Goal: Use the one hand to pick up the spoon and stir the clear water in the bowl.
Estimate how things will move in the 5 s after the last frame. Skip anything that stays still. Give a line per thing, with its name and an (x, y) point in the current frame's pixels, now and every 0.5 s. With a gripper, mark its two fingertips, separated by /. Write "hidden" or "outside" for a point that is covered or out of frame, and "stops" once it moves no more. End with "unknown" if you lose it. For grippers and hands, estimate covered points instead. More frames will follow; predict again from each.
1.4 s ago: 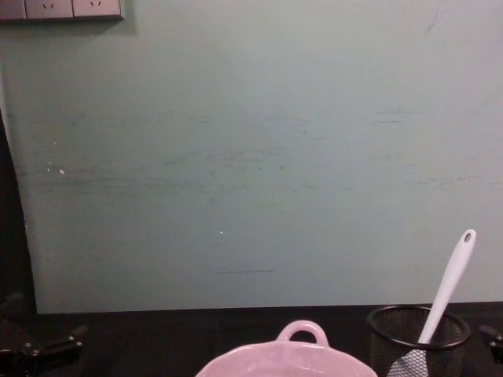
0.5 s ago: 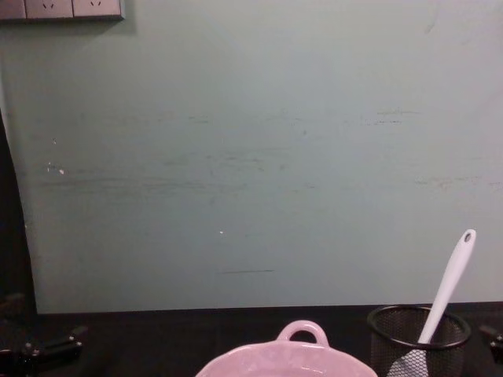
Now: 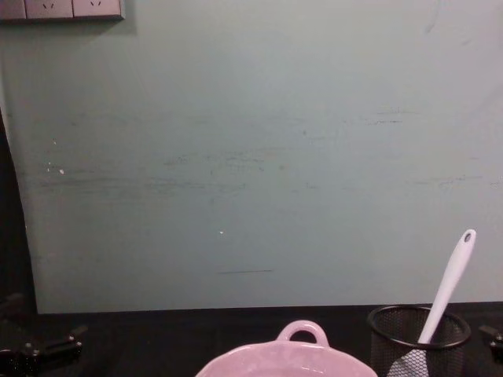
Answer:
white silicone spatula: (432, 318) (432, 318) (432, 318) (432, 318) (432, 318) (432, 316) (428, 295) (413, 220) (408, 178) (408, 167) (387, 173)
robot's right gripper: (488, 334)/outside (501, 298)/outside (458, 255)/outside (443, 235)/(479, 257) (447, 232)/(474, 254) (456, 237)/(467, 245) (450, 205)/(455, 207) (400, 117)/(406, 117) (398, 64)/(403, 64) stops

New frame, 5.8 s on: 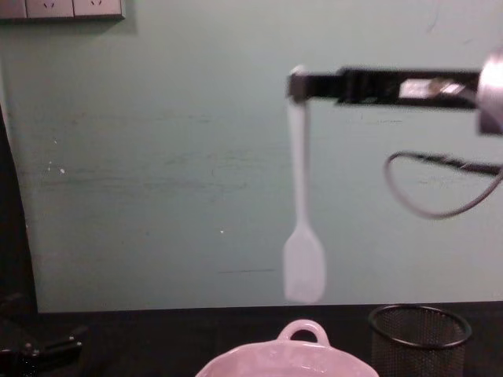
white silicone spatula: (302, 191) (261, 263) (256, 298) (275, 294) (294, 289) (300, 308) (256, 311) (265, 301) (261, 303) (250, 308) (238, 313)
robot's right gripper: (293, 86)/(299, 86) (242, 172)/(247, 170) (239, 203)/(245, 200) (220, 207)/(225, 205) (281, 192)/(286, 191) (303, 210)/(308, 209) (245, 220)/(251, 218) (251, 211)/(256, 210) (306, 207)/(311, 205) (279, 224)/(284, 222) (228, 218)/(234, 216)

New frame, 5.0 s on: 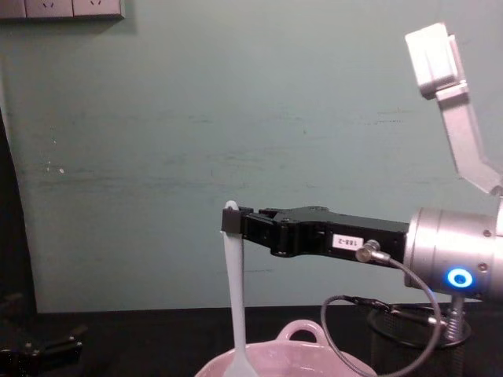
white silicone spatula: (238, 313) (275, 310) (312, 307) (272, 314) (238, 308) (275, 303) (310, 303) (273, 314) (234, 308) (263, 310) (292, 312)
robot's right gripper: (228, 218)/(234, 216) (261, 210)/(266, 209) (312, 211)/(317, 210) (268, 219)/(274, 218) (223, 215)/(228, 213) (261, 206)/(265, 205) (314, 212)/(319, 211) (261, 218)/(266, 217) (220, 212)/(225, 211) (274, 203)/(279, 202) (319, 211)/(324, 210)

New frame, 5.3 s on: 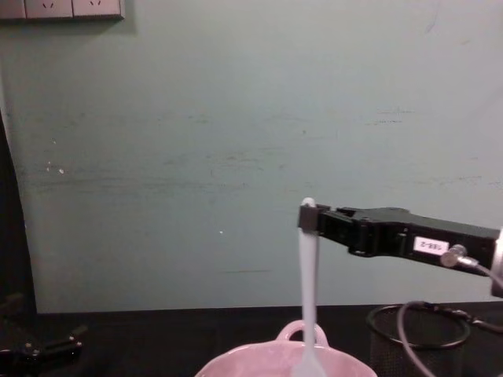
white silicone spatula: (309, 313) (252, 310) (249, 303) (306, 300) (286, 305) (243, 310) (237, 307) (268, 306) (297, 315) (250, 320) (231, 303)
robot's right gripper: (302, 215)/(307, 214) (230, 219)/(236, 217) (233, 211)/(238, 210) (302, 207)/(306, 206) (300, 217)/(305, 216) (228, 224)/(234, 222) (221, 214)/(226, 213) (273, 207)/(278, 206) (301, 219)/(306, 217) (239, 227)/(244, 225) (215, 219)/(220, 218)

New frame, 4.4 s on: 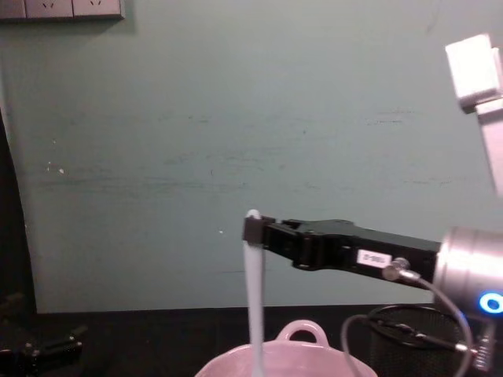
white silicone spatula: (256, 322) (227, 311) (246, 273) (265, 236) (284, 198) (352, 200) (401, 230) (421, 281) (439, 302) (439, 311) (441, 316)
robot's right gripper: (251, 227)/(257, 226) (215, 220)/(220, 218) (227, 211)/(232, 209) (233, 200)/(239, 199) (272, 95)/(277, 93) (350, 54)/(355, 52) (390, 134)/(395, 133) (443, 181)/(448, 183) (475, 206)/(479, 209) (472, 223)/(476, 226) (473, 234)/(486, 244)

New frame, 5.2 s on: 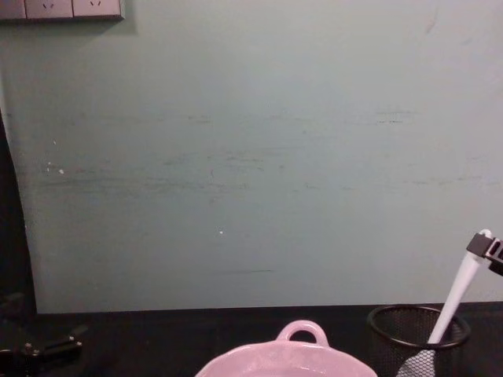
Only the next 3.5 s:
robot's right gripper: (476, 243)/(495, 259) (478, 252)/outside outside (491, 344)/outside (471, 322)/outside (473, 317)/outside stops

